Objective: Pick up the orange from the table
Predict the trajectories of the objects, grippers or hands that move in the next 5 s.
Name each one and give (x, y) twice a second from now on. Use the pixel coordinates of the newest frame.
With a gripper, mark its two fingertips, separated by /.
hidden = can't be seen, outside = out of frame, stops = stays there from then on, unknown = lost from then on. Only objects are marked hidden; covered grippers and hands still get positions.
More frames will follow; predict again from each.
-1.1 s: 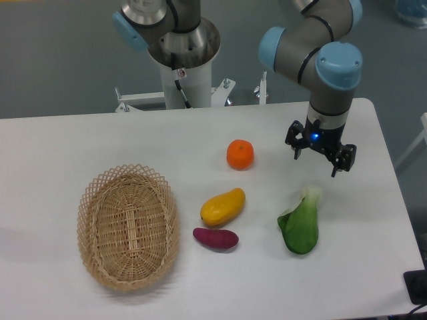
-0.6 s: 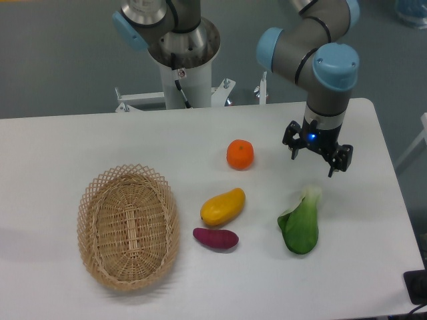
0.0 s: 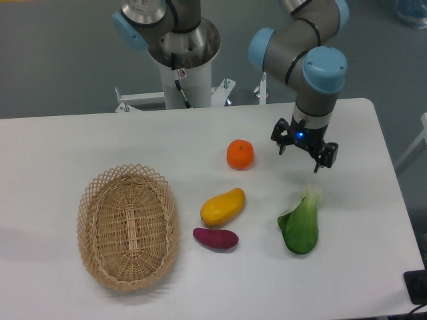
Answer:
orange: (240, 155) (240, 155) (240, 155) (240, 155) (240, 155) (240, 155) (238, 154) (237, 154) (253, 162) (275, 172) (296, 176)
gripper: (315, 168)/(283, 152) (310, 166)/(279, 150) (297, 164)/(267, 147) (283, 157)/(255, 140) (269, 158)/(241, 140) (258, 158)/(231, 140) (247, 158)/(222, 139) (244, 158)/(228, 146) (261, 168)/(245, 156) (287, 178)/(268, 167) (306, 180)/(286, 169)

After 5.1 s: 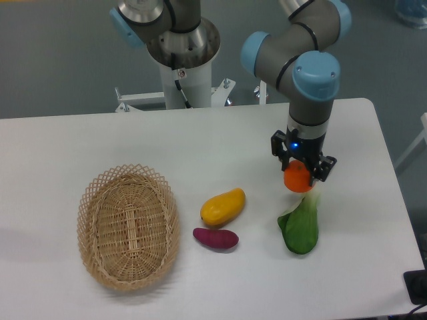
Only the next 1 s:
orange: (298, 177) (308, 178) (312, 178)
gripper: (309, 181)/(289, 170) (320, 183)/(298, 172) (323, 182)/(302, 170)

